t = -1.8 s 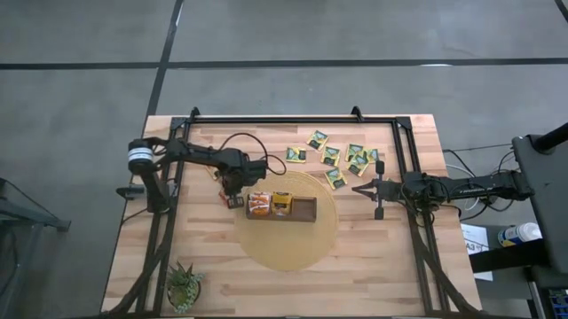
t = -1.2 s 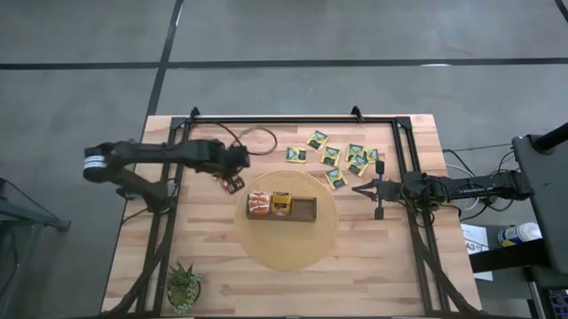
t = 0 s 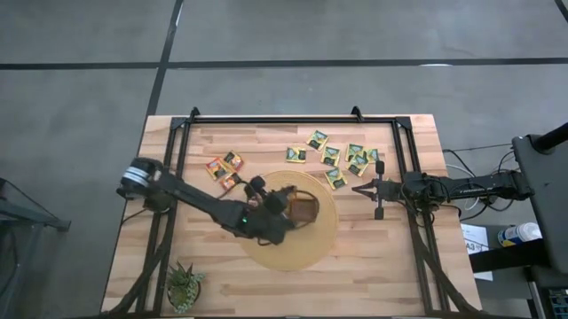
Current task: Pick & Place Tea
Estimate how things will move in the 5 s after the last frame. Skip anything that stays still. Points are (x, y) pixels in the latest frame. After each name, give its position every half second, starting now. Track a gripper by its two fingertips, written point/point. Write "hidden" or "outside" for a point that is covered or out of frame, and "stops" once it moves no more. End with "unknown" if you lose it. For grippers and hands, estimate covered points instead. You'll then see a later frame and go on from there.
red and yellow tea packet: (289, 196) (289, 204) (284, 199) (283, 202) (283, 202) (282, 203) hidden (282, 204) hidden (283, 206) (283, 206)
robot's left gripper: (288, 187)/(288, 187) (290, 200)/(290, 200) (282, 194)/(282, 194) (285, 195)/(285, 195) (283, 194)/(288, 200) (283, 197)/(288, 208) (285, 209)/(285, 209) (279, 212)/(279, 212) (286, 213)/(286, 213) (270, 195)/(270, 195) (237, 185)/(237, 186)

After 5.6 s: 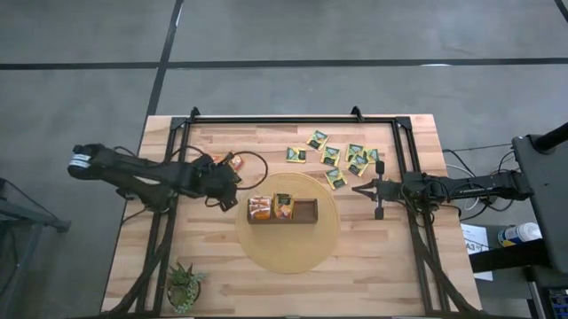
red and yellow tea packet: hidden hidden (234, 177) (244, 166) (253, 155) (276, 149) (293, 149) (306, 154) (310, 155) stops
robot's left gripper: (225, 173)/(232, 186) (225, 174)/(234, 185) (229, 185)/(231, 187) (235, 164)/(235, 164) (256, 154)/(256, 154) (283, 149)/(283, 149) (294, 148)/(294, 148) (312, 154)/(312, 154) (316, 155)/(316, 155) (313, 157)/(313, 157) (300, 144)/(303, 151)
robot's right gripper: (352, 189)/(352, 189) (352, 189)/(352, 189) (352, 189)/(352, 189) (352, 189)/(352, 189) (352, 191)/(352, 190) (363, 159)/(363, 159) (359, 159)/(360, 156) (340, 161)/(347, 145) (318, 163)/(326, 148) (317, 159)/(317, 158) (317, 160)/(317, 160)

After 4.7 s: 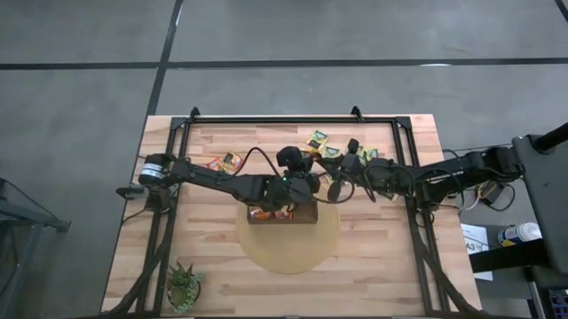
red and yellow tea packet: (311, 157) (310, 158) (298, 179) (287, 200) (283, 206) (281, 209) (280, 211) stops
robot's left gripper: (311, 156)/(311, 157) (284, 138)/(289, 144) (251, 145)/(260, 151) (239, 157)/(247, 163) (248, 173)/(250, 182) stops
robot's right gripper: (316, 159)/(317, 159) (316, 162)/(316, 162) (311, 192)/(311, 192) (297, 200)/(297, 200) (293, 210)/(293, 210) (287, 211)/(287, 211) (289, 217)/(289, 217) (289, 215)/(287, 211) (294, 215)/(288, 204) (290, 215)/(287, 204) (289, 217)/(285, 206)

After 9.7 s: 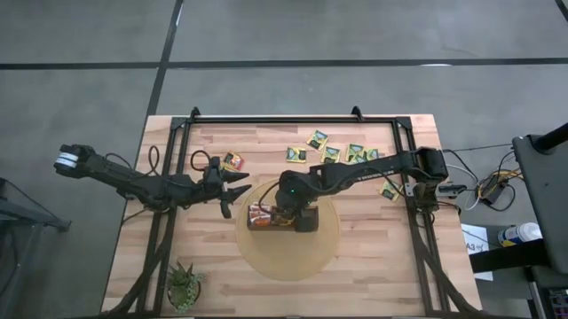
robot's left gripper: (249, 175)/(251, 185) (249, 175)/(251, 185) (249, 175)/(251, 185) (249, 175)/(251, 185) (249, 175)/(251, 185) (249, 175)/(251, 185) (249, 175)/(251, 185) (249, 175)/(251, 185) (246, 169)/(250, 178) (220, 162)/(228, 168) (216, 180)/(222, 187)
robot's right gripper: (283, 214)/(283, 214) (279, 215)/(279, 215) (285, 216)/(285, 216) (279, 219)/(279, 219) (284, 224)/(284, 224) (282, 236)/(282, 236) (282, 220)/(282, 220) (283, 223)/(283, 223) (291, 209)/(291, 209) (312, 185)/(312, 185) (328, 165)/(328, 165)

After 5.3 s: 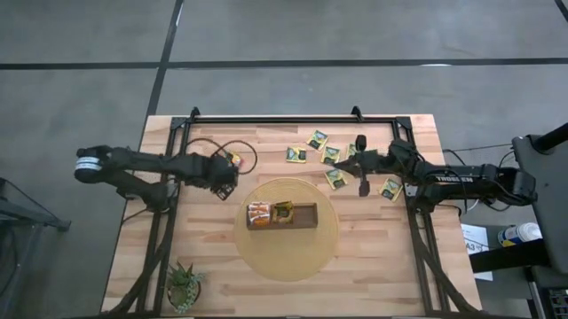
red and yellow tea packet: hidden hidden (216, 169) (219, 170) (225, 172) (231, 178) (233, 181) (233, 181) (232, 181) hidden hidden
robot's left gripper: (211, 173)/(218, 179) (220, 172)/(227, 177) (217, 171)/(224, 177) (221, 179)/(222, 179) (224, 179)/(224, 179) (244, 166)/(244, 166) (247, 180)/(248, 181) (244, 179)/(250, 186) (232, 181)/(240, 188) (239, 185)/(239, 185) (252, 152)/(252, 152)

